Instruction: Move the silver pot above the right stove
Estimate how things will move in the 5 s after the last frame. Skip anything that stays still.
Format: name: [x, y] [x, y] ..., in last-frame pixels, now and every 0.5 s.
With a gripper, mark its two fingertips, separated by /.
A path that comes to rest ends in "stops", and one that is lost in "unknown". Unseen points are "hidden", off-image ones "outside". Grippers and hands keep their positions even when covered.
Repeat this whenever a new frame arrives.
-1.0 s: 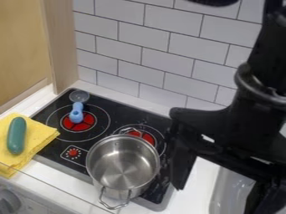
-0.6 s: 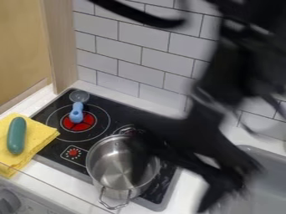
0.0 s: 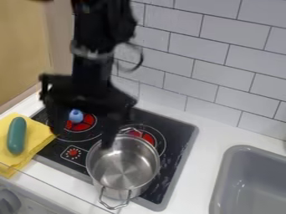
silver pot: [123, 167] [123, 167] [124, 167] [126, 159] [128, 153] [132, 137] [139, 111] [139, 112] [138, 112] stops
black robot gripper: [56, 135]/[105, 148] [67, 158]/[111, 170] [76, 169]/[115, 176] [86, 160]/[102, 164] [89, 153]/[99, 155] [94, 136]/[104, 138] [104, 110]/[114, 110] [108, 115]/[117, 113] [108, 117]/[116, 116] [92, 110]/[123, 113] [97, 98]/[134, 101]

